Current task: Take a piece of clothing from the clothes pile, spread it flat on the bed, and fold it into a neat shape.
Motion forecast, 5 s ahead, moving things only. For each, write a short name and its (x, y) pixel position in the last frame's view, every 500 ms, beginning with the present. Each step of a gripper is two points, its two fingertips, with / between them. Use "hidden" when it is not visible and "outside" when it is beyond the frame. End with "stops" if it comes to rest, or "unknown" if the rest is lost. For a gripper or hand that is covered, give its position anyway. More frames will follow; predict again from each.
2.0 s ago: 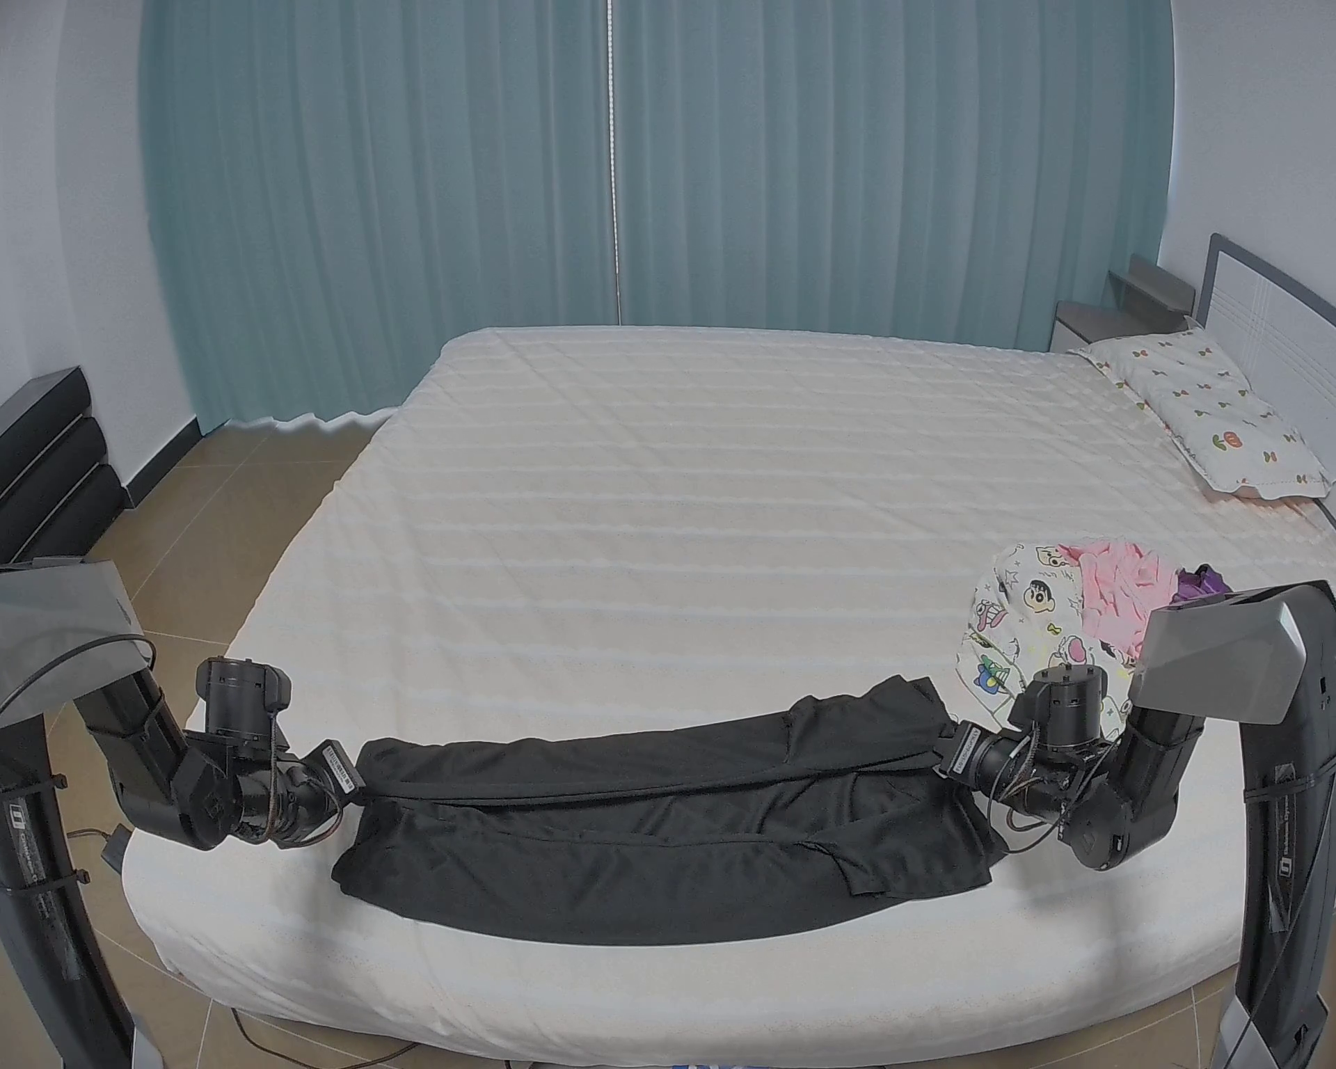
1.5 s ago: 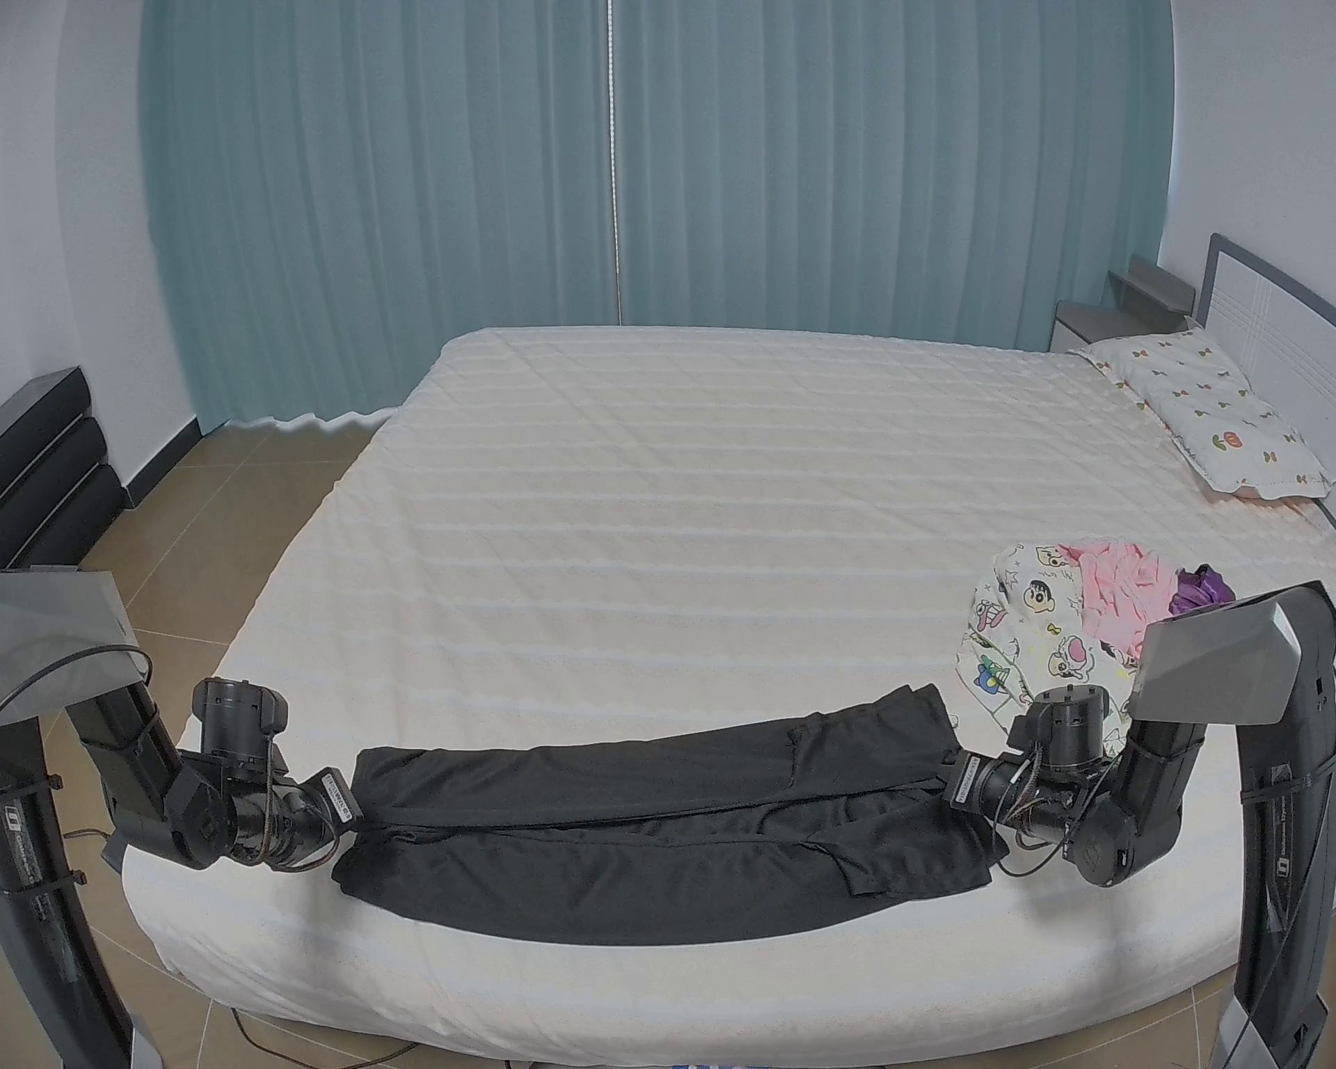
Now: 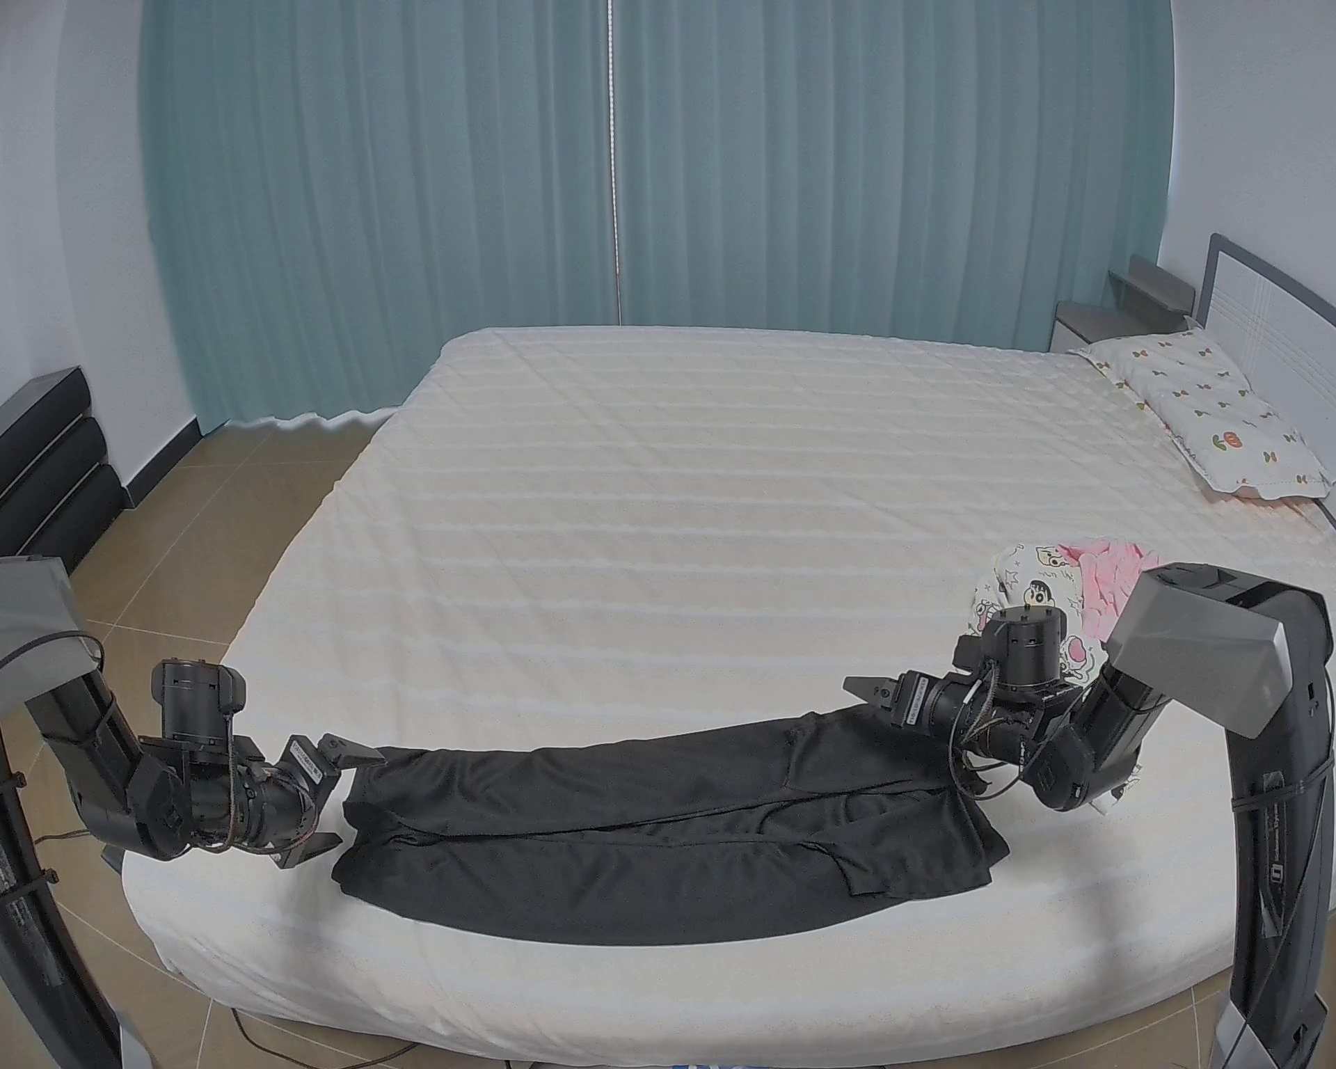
black trousers: (676, 825) (676, 825) (676, 825) (676, 816) (675, 794) (673, 784) stops
robot's left gripper: (339, 835)/(381, 758) (340, 835)/(380, 760) (341, 836)/(382, 762) (342, 840)/(383, 766) (328, 851)/(371, 777) (341, 870)/(401, 807) (366, 850)/(388, 831) (354, 876)/(358, 873) (325, 901)/(373, 870) (299, 838)/(364, 777) (329, 805)/(393, 747)
robot's right gripper: (851, 677)/(915, 696) (849, 672)/(913, 691) (889, 689)/(895, 691) (875, 665)/(939, 688) (919, 685)/(972, 740) (924, 690)/(971, 750) (920, 702)/(967, 760) (921, 712)/(970, 770) (922, 717)/(970, 775) stops

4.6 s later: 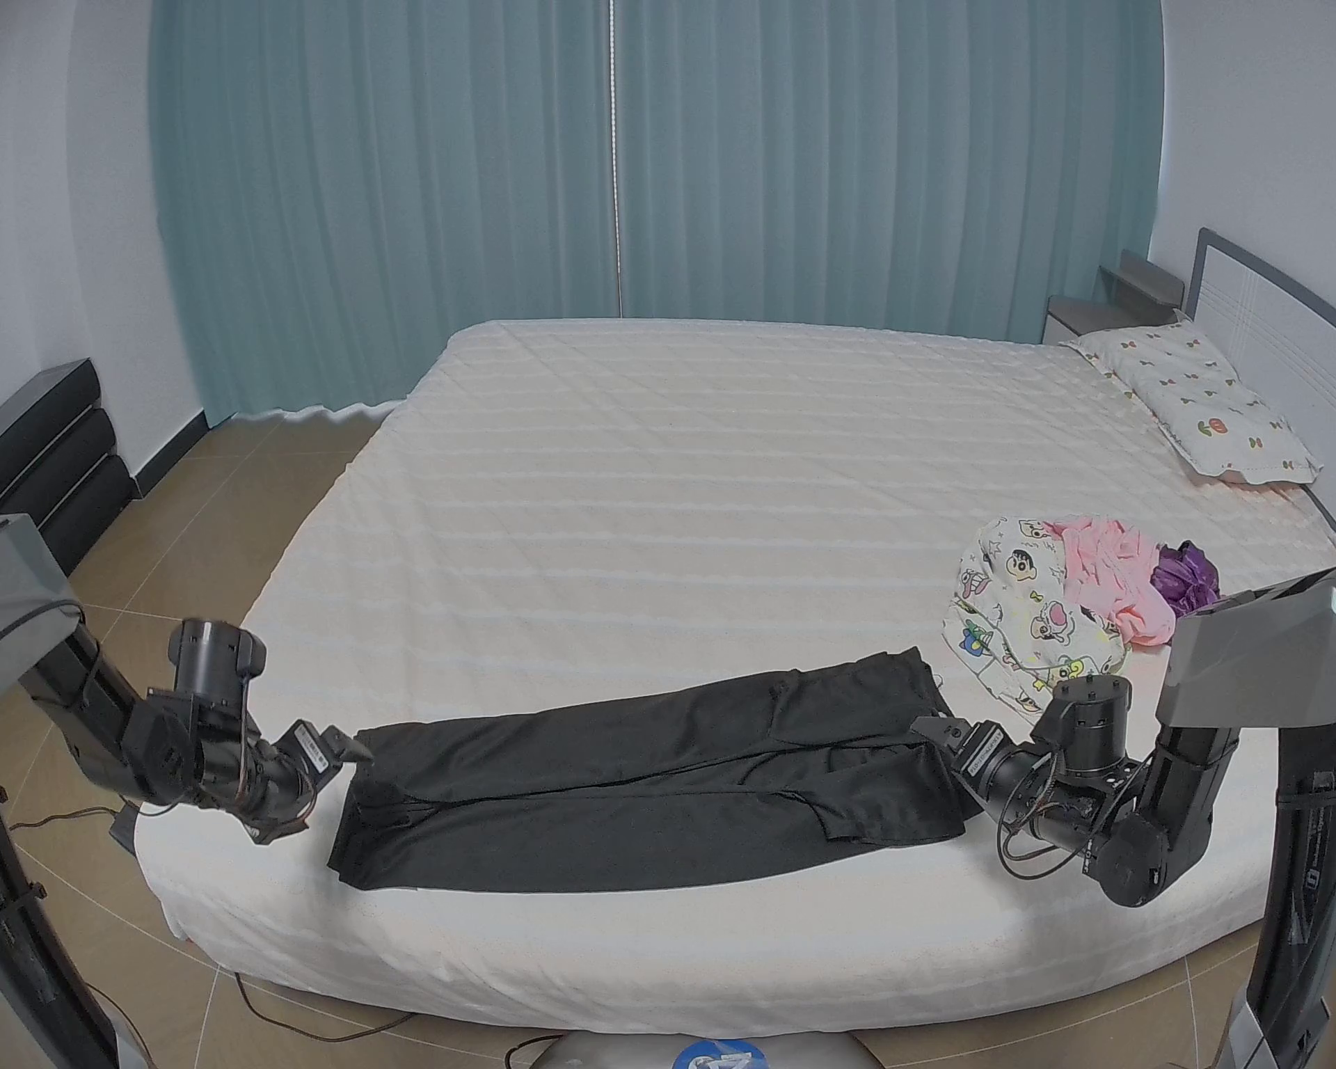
robot's left gripper: (312, 811)/(375, 747) (332, 807)/(396, 750) (356, 780)/(360, 776) (351, 719)/(355, 715) (349, 714)/(352, 710) (349, 711)/(352, 707) (349, 711)/(352, 707) (349, 712)/(352, 708) (346, 674)/(349, 669) (343, 659)/(346, 654) (344, 732)/(347, 729)
robot's right gripper: (919, 720)/(968, 777) (914, 724)/(963, 780) (910, 730)/(960, 785) (908, 729)/(957, 784) (874, 681)/(919, 743) (849, 662)/(894, 725) (863, 676)/(910, 740) (870, 686)/(900, 726) (889, 664)/(892, 668) (894, 674)/(896, 678) (898, 688)/(900, 692)

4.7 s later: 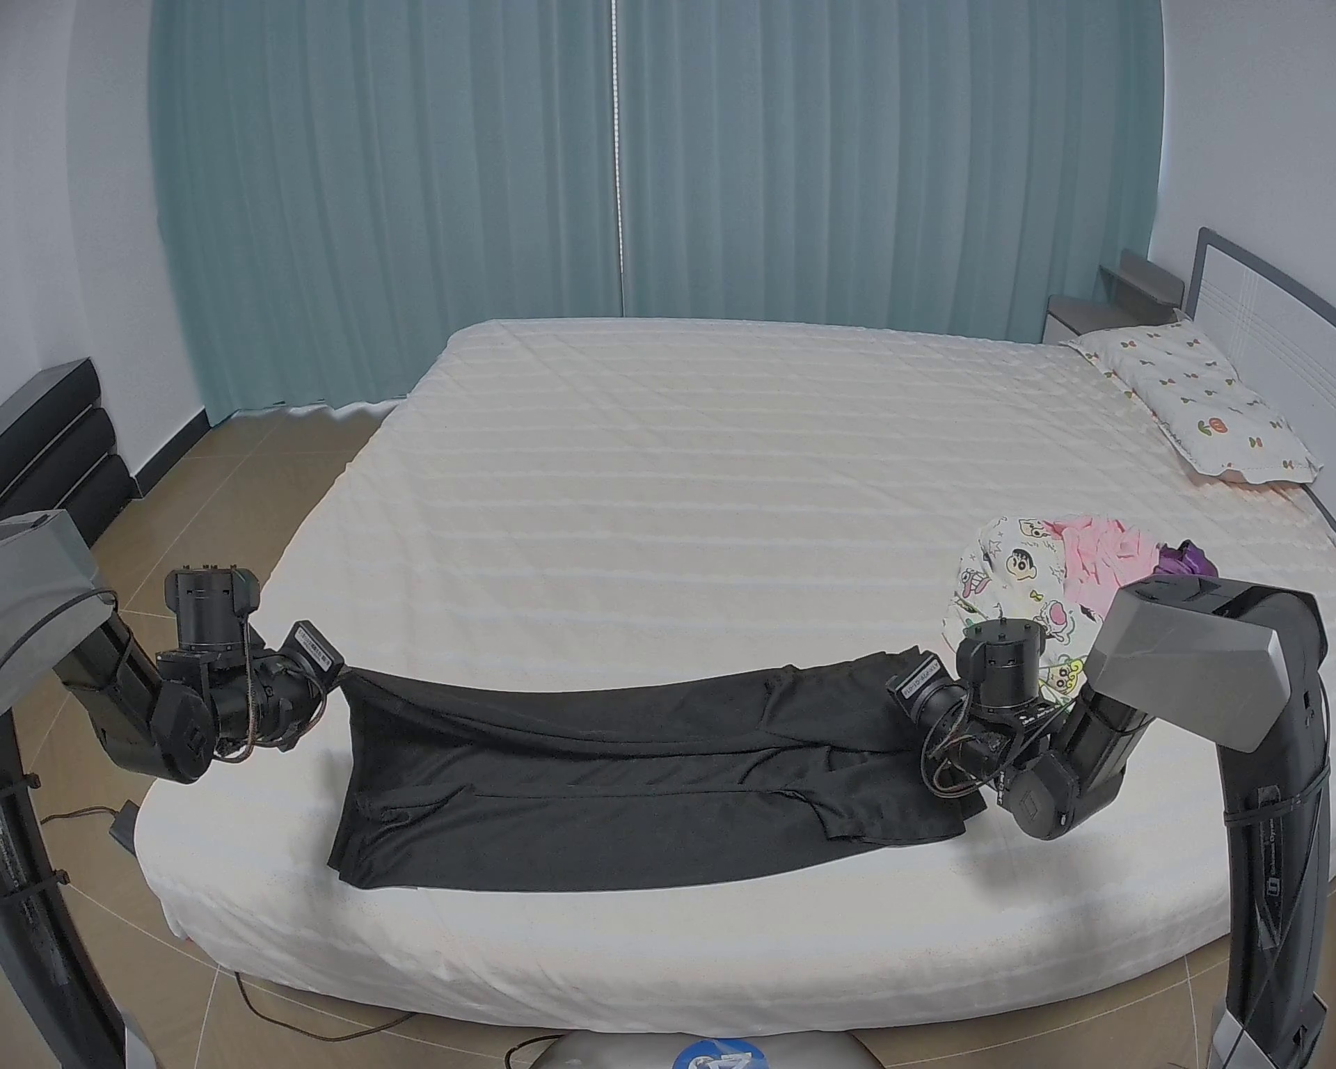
robot's left gripper: (345, 681)/(348, 677) (346, 760)/(349, 757) (317, 808)/(382, 767) (325, 850)/(396, 825) (319, 849)/(392, 828) (349, 832)/(424, 809) (324, 826)/(405, 807) (283, 822)/(362, 803) (272, 835)/(351, 815) (280, 819)/(351, 786) (284, 814)/(351, 776)
robot's right gripper: (895, 679)/(897, 683) (900, 692)/(902, 696) (906, 703)/(909, 706) (910, 706)/(912, 710) (910, 703)/(912, 706) (911, 702)/(913, 706) (914, 698)/(916, 702) (915, 698)/(917, 701) (921, 704)/(923, 707) (939, 731)/(942, 734) (930, 743)/(933, 745)

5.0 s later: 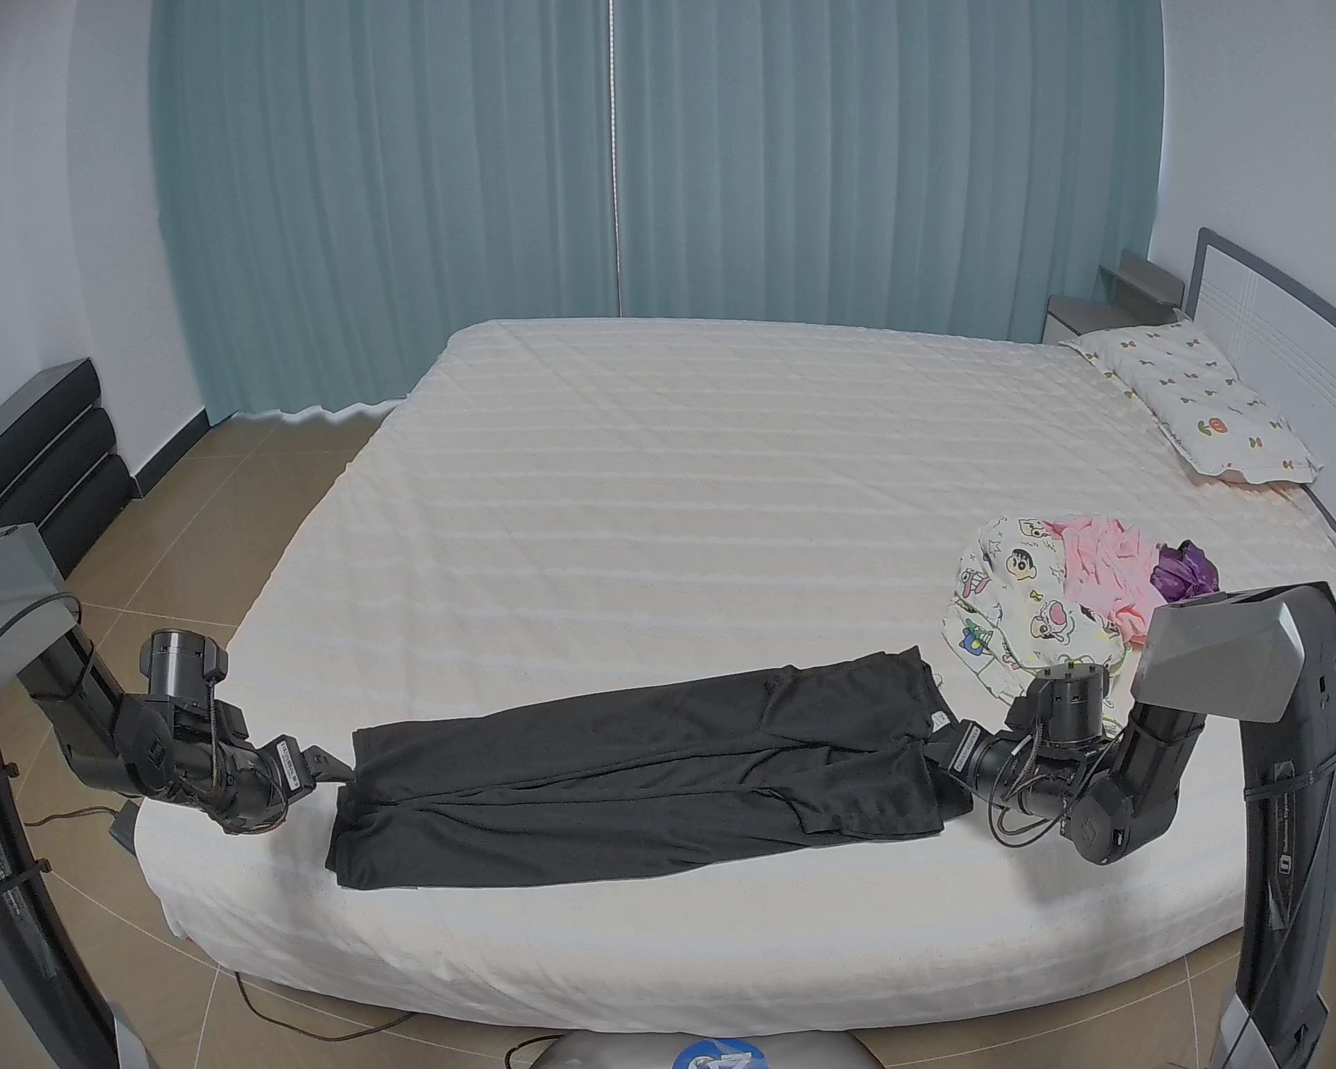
robot's left gripper: (284, 814)/(351, 776) (285, 817)/(352, 779) (292, 820)/(357, 778) (292, 821)/(357, 779) (294, 820)/(357, 775) (311, 813)/(376, 769) (337, 803)/(410, 767) (373, 804)/(415, 783) (381, 800)/(386, 797) (359, 778)/(364, 775) (358, 778)/(363, 774)
robot's right gripper: (930, 743)/(933, 745) (920, 727)/(962, 749) (902, 735)/(954, 755) (930, 748)/(933, 749) (939, 741)/(946, 744) (933, 729)/(980, 758) (923, 735)/(970, 764) (915, 741)/(963, 770) (918, 738)/(966, 767) (927, 727)/(974, 758) (928, 729)/(974, 759)

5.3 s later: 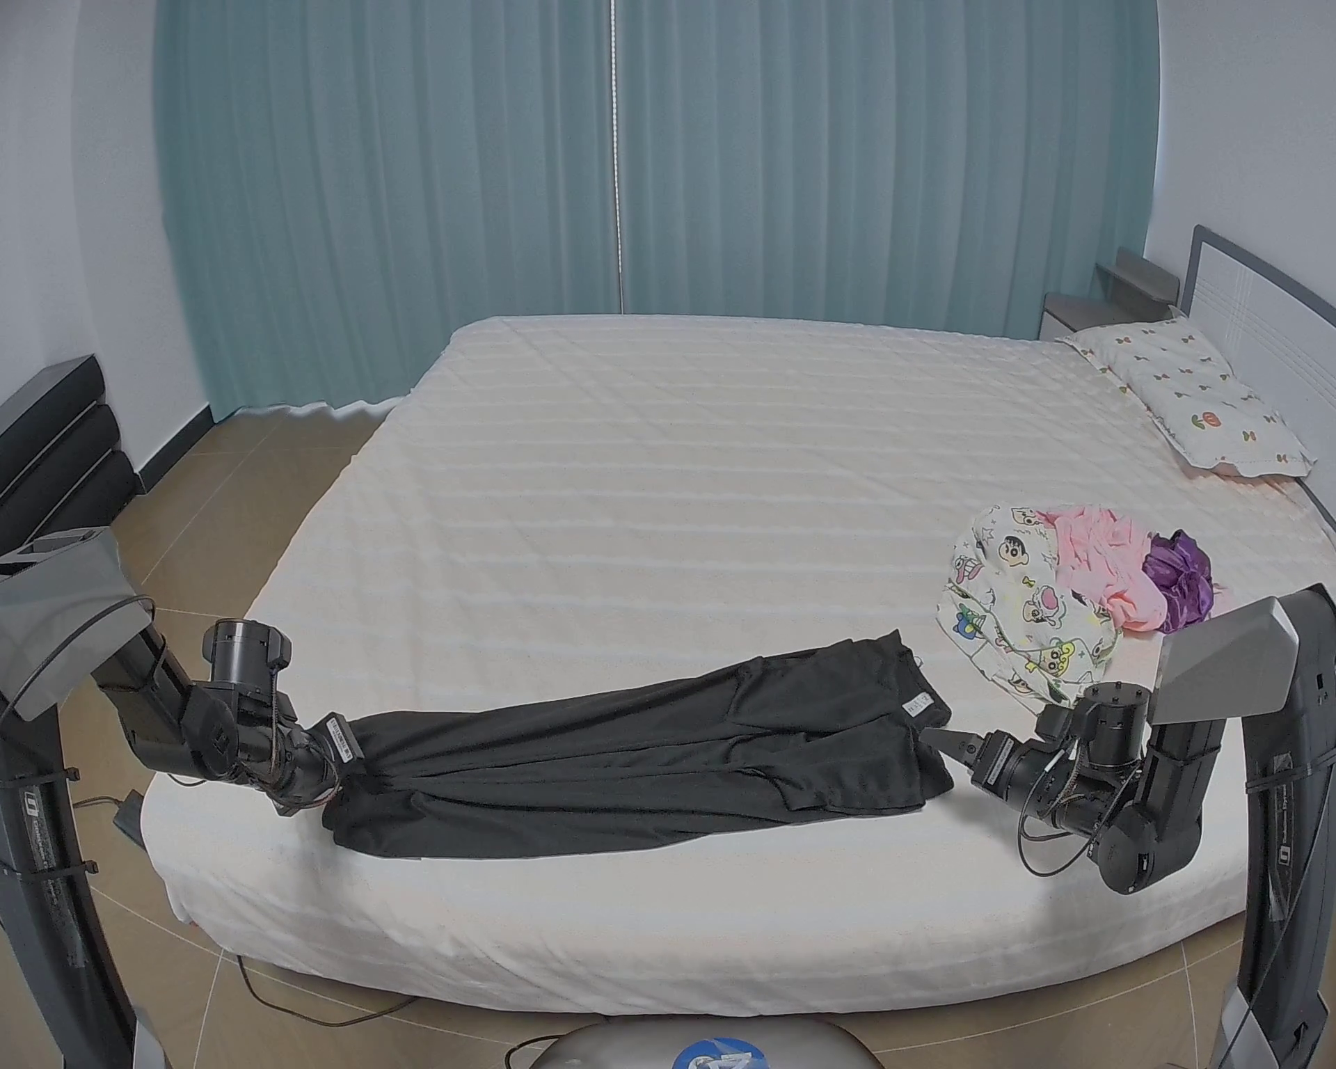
black trousers: (649, 754) (644, 747) (626, 744) (588, 738) (540, 732) (495, 731) (500, 736) (506, 740) (561, 744) (627, 747) (686, 751)
robot's left gripper: (357, 773)/(362, 769) (362, 746)/(367, 741) (394, 733)/(399, 728) (469, 682)/(474, 677) (544, 673)/(550, 668) (583, 670)/(596, 659) (547, 684)/(614, 611) (451, 699)/(505, 612) (405, 712)/(443, 620) (384, 727)/(417, 634) (382, 738)/(414, 645)
robot's right gripper: (927, 728)/(974, 759) (926, 728)/(973, 759) (939, 704)/(981, 740) (940, 706)/(982, 743) (935, 715)/(978, 751) (928, 723)/(972, 759) (927, 726)/(971, 762) (923, 731)/(967, 766) (921, 733)/(966, 768) (914, 735)/(960, 768) (896, 714)/(948, 747)

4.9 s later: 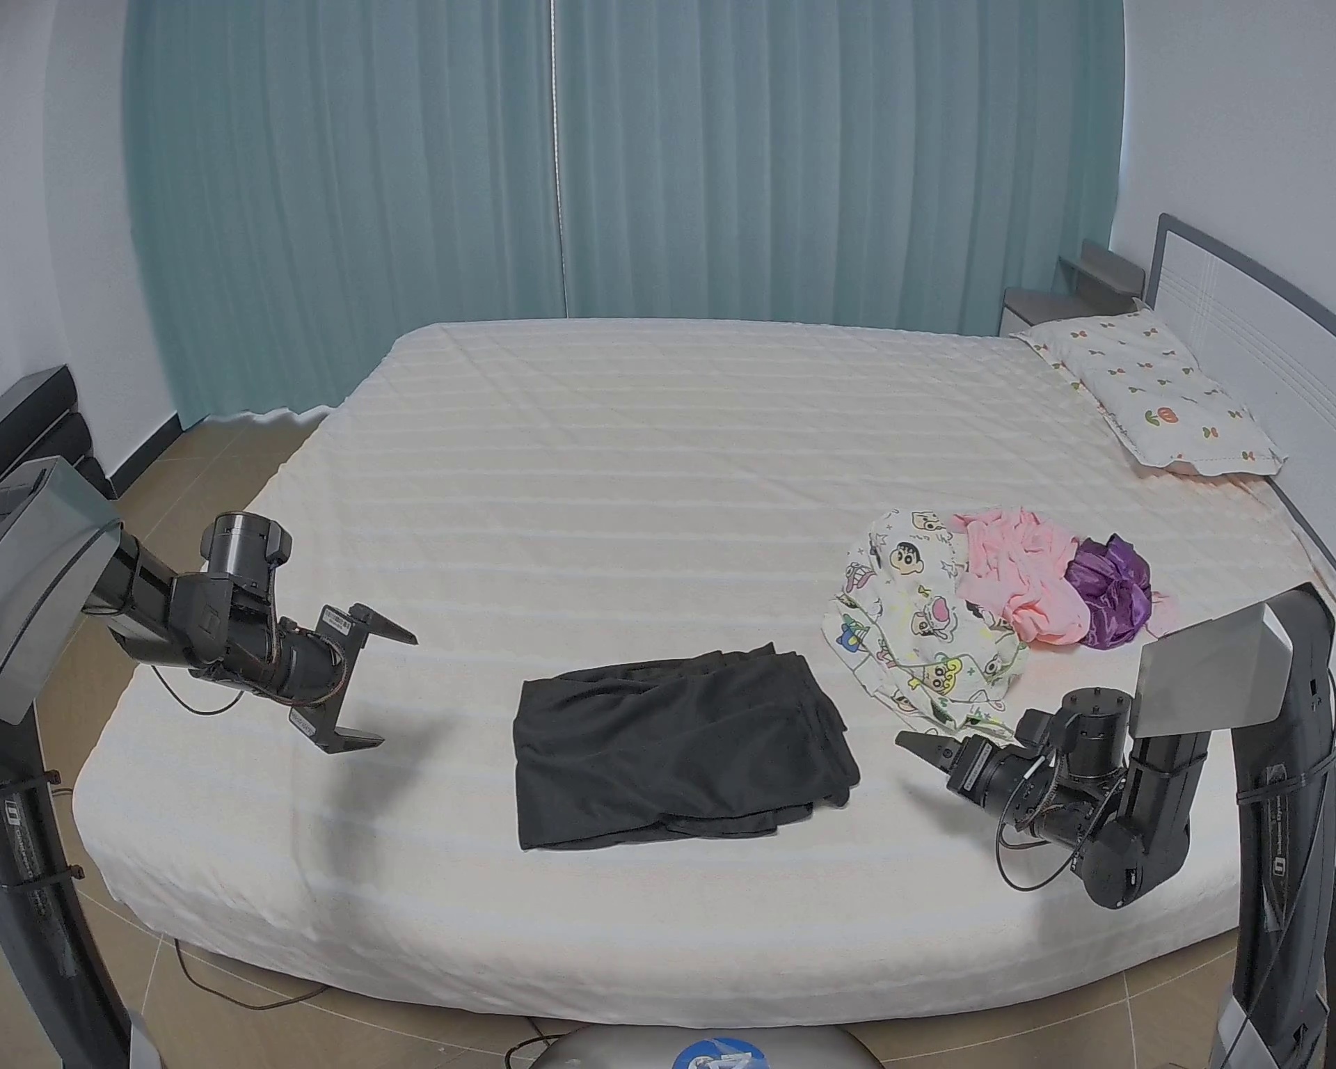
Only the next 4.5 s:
black trousers: (681, 750) (710, 755) (733, 765) (735, 789) stops
robot's right gripper: (902, 726)/(952, 759) (857, 673)/(910, 705) (826, 664)/(885, 694) (808, 667)/(873, 686) (841, 678)/(845, 679) (857, 648)/(863, 651) (845, 658)/(904, 689) (863, 744)/(921, 767) (904, 795)/(908, 796) (924, 820)/(927, 820)

